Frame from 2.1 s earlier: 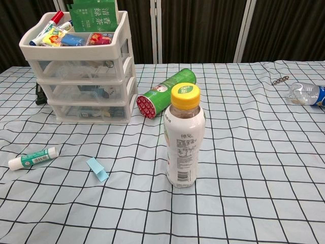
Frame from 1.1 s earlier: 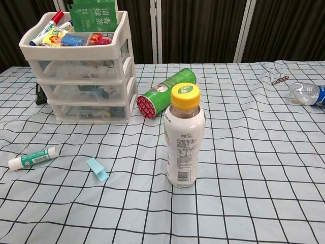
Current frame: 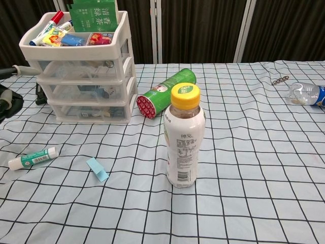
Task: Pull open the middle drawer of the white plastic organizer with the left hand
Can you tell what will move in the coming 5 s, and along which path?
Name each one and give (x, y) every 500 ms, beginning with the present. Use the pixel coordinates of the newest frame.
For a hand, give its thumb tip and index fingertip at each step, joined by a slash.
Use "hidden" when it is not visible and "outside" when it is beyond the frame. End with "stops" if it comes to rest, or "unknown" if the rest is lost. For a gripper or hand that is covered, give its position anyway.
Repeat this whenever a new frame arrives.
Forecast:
left robot hand: (9, 91)/(40, 72) (37, 94)/(64, 77) (55, 92)/(80, 77) (64, 93)/(88, 79) (69, 93)/(92, 79) (72, 94)/(98, 80) (69, 96)/(97, 83) (65, 100)/(92, 85) (69, 98)/(94, 83) (73, 93)/(97, 78) (78, 93)/(101, 79)

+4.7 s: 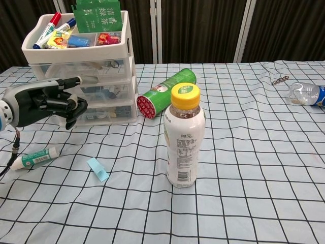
clear plastic drawer: (82, 66) (85, 64) (85, 68) (85, 68) (85, 68) (85, 68) (85, 68) (85, 72) (84, 80) (83, 87) (84, 89)
small white pouch with black cord: (102, 62) (104, 60) (103, 63) (103, 63) (103, 63) (103, 63) (103, 63) (103, 66) (102, 72) (101, 78) (102, 80)
left robot hand: (74, 96)/(97, 80) (81, 92)/(103, 79) (77, 100)/(104, 86) (61, 101)/(93, 91) (34, 69)/(69, 63) (42, 69)/(73, 65) (47, 70)/(76, 68) (47, 73)/(76, 77) (44, 79)/(73, 89) (38, 86)/(70, 98) (36, 89)/(71, 100)

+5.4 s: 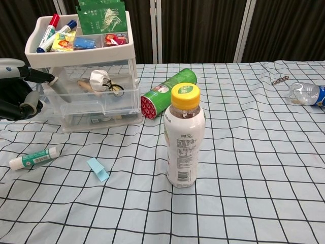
left robot hand: (35, 92)/(71, 102) (27, 72)/(67, 73) (26, 51)/(61, 44) (43, 48)/(62, 22) (66, 59)/(75, 36) (74, 71)/(86, 50) (74, 83)/(94, 63) (82, 85)/(102, 67) (83, 87)/(102, 70) (84, 89)/(102, 74) (89, 89)/(99, 78)

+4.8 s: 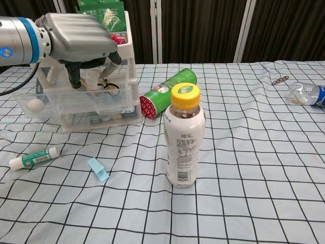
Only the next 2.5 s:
small white pouch with black cord: (97, 80) (95, 78) (88, 63) (61, 38) (20, 62) (2, 82)
left robot hand: (86, 90)/(102, 76) (91, 86)/(97, 77) (87, 71)/(92, 63) (66, 45)/(69, 35) outside outside

